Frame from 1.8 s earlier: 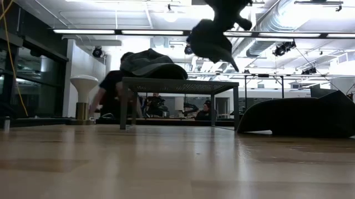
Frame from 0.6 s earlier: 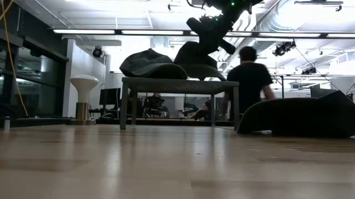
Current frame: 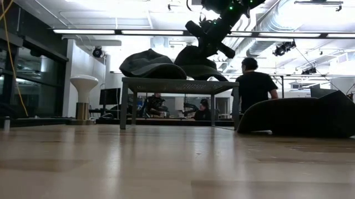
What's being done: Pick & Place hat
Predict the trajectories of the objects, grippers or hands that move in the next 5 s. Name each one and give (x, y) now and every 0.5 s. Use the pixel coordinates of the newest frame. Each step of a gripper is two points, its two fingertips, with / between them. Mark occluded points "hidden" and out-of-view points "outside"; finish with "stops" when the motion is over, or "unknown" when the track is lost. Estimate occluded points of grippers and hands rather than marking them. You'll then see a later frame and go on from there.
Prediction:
robot's right gripper: (195, 62)/(195, 62) (193, 61)/(193, 61) (192, 60)/(195, 62) (186, 57)/(197, 64) (193, 48)/(204, 56) (206, 30)/(215, 39) (237, 18)/(242, 28) (263, 31)/(260, 40) (282, 68)/(272, 67) (296, 106)/(286, 95) (286, 111)/(283, 106)

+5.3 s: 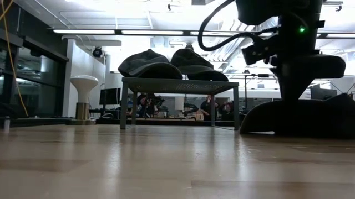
dark baseball cap: (306, 117) (304, 98) (276, 44) (220, 11) (224, 3) (226, 0) hidden hidden hidden (229, 1) (223, 1)
robot's right gripper: (288, 108)/(287, 108) (298, 72)/(298, 72) outside outside outside outside outside outside outside outside outside

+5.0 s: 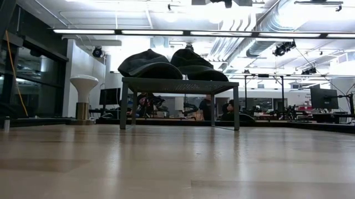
dark baseball cap: (223, 1) (206, 4) (205, 2) (205, 1) hidden (202, 0) hidden hidden hidden hidden hidden

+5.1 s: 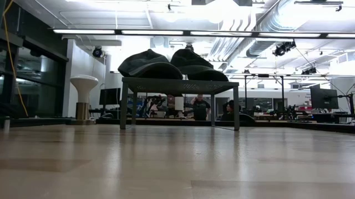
dark baseball cap: hidden hidden hidden hidden hidden hidden (194, 2) (208, 7) (205, 14) (196, 34) (196, 47)
robot's right gripper: outside outside outside outside outside outside outside outside outside (197, 24)/(197, 24) (197, 37)/(197, 37)

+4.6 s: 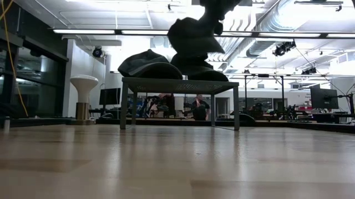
dark baseball cap: (194, 39) (196, 49) (197, 56) (198, 63) stops
robot's left gripper: outside outside outside outside outside outside outside outside (142, 2)/outside (116, 12)/(116, 2) (103, 35)/(103, 26)
robot's right gripper: (195, 27)/(195, 27) (197, 38)/(197, 38) (197, 50)/(197, 50) (197, 61)/(197, 61) (196, 61)/(199, 64) (198, 49)/(203, 54) (202, 36)/(206, 42) (225, 4)/(227, 12) outside/(251, 5) (267, 11)/(266, 22) (265, 28)/(263, 39)

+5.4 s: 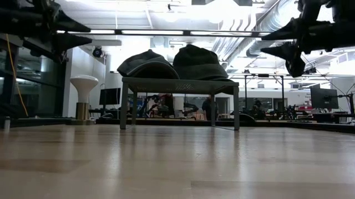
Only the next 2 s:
robot's left gripper: (93, 40)/(92, 31) (88, 50)/(87, 41) (88, 52)/(86, 44) (83, 63)/(81, 56) (83, 63)/(81, 56)
robot's right gripper: (261, 39)/(260, 48) (261, 47)/(261, 55) (265, 54)/(263, 59) (267, 63)/(265, 68) (267, 63)/(265, 68)

